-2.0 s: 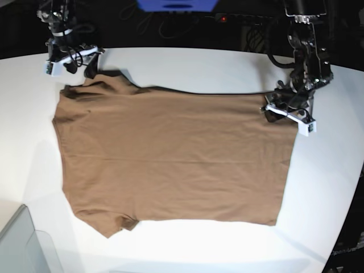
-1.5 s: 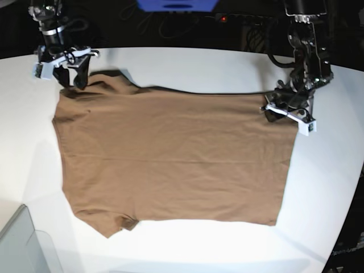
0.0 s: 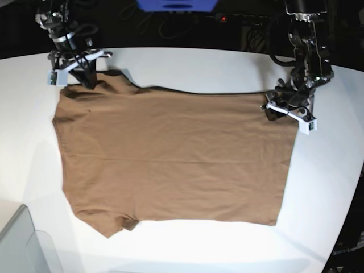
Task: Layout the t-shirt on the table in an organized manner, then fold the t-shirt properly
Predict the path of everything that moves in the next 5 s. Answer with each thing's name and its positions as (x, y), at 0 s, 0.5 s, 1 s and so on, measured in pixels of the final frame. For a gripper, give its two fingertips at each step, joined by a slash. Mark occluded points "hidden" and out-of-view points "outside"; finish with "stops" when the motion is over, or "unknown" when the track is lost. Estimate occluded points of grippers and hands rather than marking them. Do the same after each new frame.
robot's left gripper: (278, 111)/(268, 115) (278, 111)/(268, 114) (278, 111)/(269, 115) (279, 111)/(269, 114) (283, 102)/(272, 104) (303, 95)/(279, 102) (308, 88)/(279, 96) (303, 91)/(285, 97) (297, 95)/(288, 98) (291, 96)/(291, 96) (286, 94)/(286, 94)
robot's right gripper: (95, 84)/(94, 84) (95, 81)/(94, 81) (97, 64)/(97, 64) (107, 72)/(106, 72) (85, 69)/(84, 69) (112, 64)/(95, 64) (115, 63)/(97, 63) (115, 56)/(98, 55) (115, 58)/(98, 57) (108, 61)/(106, 61) (104, 69)/(103, 69)

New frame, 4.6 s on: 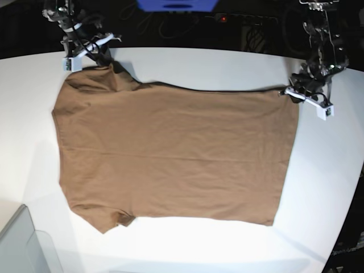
brown t-shirt: (167, 150) (167, 150) (169, 156) (168, 165) (169, 167) (170, 168) (170, 168) (170, 168) (170, 168) (169, 167) (166, 153)
robot's left gripper: (291, 96)/(290, 96) (287, 97)/(286, 98) (301, 109)/(300, 109) (304, 137)/(303, 137) (301, 146)/(301, 146) (298, 154)/(298, 155) (301, 154)/(291, 162) (303, 131)/(290, 140) (305, 136)/(293, 145) (294, 140)/(293, 141) (293, 124)/(292, 124)
robot's right gripper: (107, 60)/(106, 60) (99, 75)/(98, 75) (82, 97)/(81, 97) (81, 128)/(81, 128) (84, 147)/(83, 147) (92, 153)/(91, 153) (98, 156)/(89, 154) (83, 139)/(70, 135) (80, 131)/(67, 127) (76, 113)/(63, 109) (58, 103)/(57, 102)

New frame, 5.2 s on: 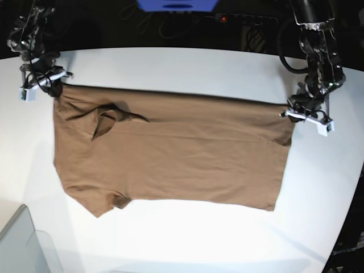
brown t-shirt: (165, 148) (168, 127) (171, 119) (172, 116) stops
robot's left gripper: (293, 117)/(292, 118) (293, 89)/(292, 90) (301, 80)/(300, 80) (307, 78)/(296, 83) (304, 78)/(294, 83) (306, 87)/(295, 92) (307, 92)/(295, 96) (319, 155)/(303, 163) (317, 172)/(298, 185) (304, 176)/(284, 185) (304, 169)/(285, 179)
robot's right gripper: (58, 93)/(57, 93) (60, 73)/(59, 73) (59, 67)/(58, 67) (54, 73)/(44, 72) (86, 70)/(77, 71) (112, 71)/(108, 72) (127, 121)/(122, 123) (109, 157)/(96, 162) (109, 198)/(96, 200) (104, 193)/(90, 192) (112, 185)/(98, 186)

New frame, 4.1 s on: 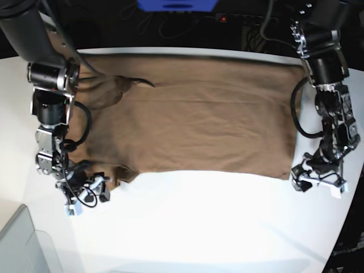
brown t-shirt: (172, 116) (173, 116) (174, 116) (174, 115) (175, 115) (175, 115) (175, 115) (176, 114) (176, 106) (176, 96) (177, 93)
robot's left gripper: (315, 175)/(296, 187) (304, 172)/(284, 182) (304, 170)/(285, 180) (294, 179)/(273, 187) (296, 168)/(276, 177) (285, 171)/(285, 171) (282, 180)/(281, 180) (279, 181)/(279, 181) (294, 159)/(294, 159) (297, 133)/(297, 134) (309, 122)/(309, 122)
robot's right gripper: (107, 197)/(94, 198) (104, 193)/(90, 192) (114, 184)/(100, 185) (109, 181)/(108, 181) (109, 181)/(109, 181) (109, 181)/(109, 181) (102, 179)/(102, 179) (83, 179)/(82, 179) (71, 143)/(70, 143) (68, 119)/(68, 119) (64, 104)/(63, 105)

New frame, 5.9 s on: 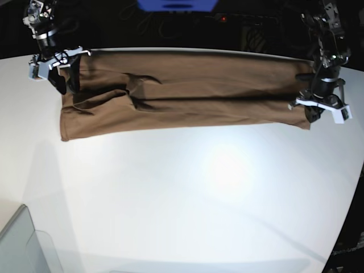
brown t-shirt: (181, 92) (181, 92) (181, 92) (181, 92) (181, 90) (179, 89) (179, 89) (178, 89) (182, 91) (188, 95) (186, 96)
robot's left gripper: (310, 121)/(309, 121) (310, 120)/(309, 121) (310, 121)/(309, 121) (310, 120)/(310, 121) (311, 122)/(311, 122) (310, 112)/(310, 112) (310, 101)/(306, 103) (314, 91)/(299, 97) (314, 90)/(298, 98) (310, 99)/(308, 100) (312, 102)/(310, 102)
robot's right gripper: (77, 90)/(67, 91) (88, 89)/(71, 92) (87, 101)/(70, 105) (91, 101)/(90, 101) (86, 98)/(85, 99) (89, 84)/(88, 84) (94, 80)/(93, 80) (103, 76)/(94, 80) (105, 76)/(96, 80) (106, 81)/(97, 84) (119, 85)/(110, 88)

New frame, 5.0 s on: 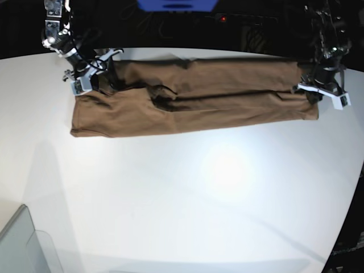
brown t-shirt: (186, 96) (168, 98) (160, 98) (159, 98) (157, 98) (151, 99) (143, 99) stops
robot's left gripper: (312, 102)/(310, 102) (237, 116)/(234, 116) (174, 106)/(171, 106) (171, 117)/(169, 117) (170, 119)/(162, 118) (174, 128)/(155, 124) (196, 109)/(179, 107) (197, 108)/(180, 106) (183, 124)/(164, 122) (158, 103)/(144, 100) (154, 108)/(141, 102)
robot's right gripper: (119, 85)/(110, 88) (123, 85)/(114, 89) (123, 85)/(114, 89) (122, 85)/(113, 89) (123, 85)/(114, 89) (112, 91)/(96, 95) (98, 102)/(81, 106) (115, 100)/(96, 105) (101, 113)/(82, 117) (57, 118)/(40, 116) (57, 117)/(40, 116)

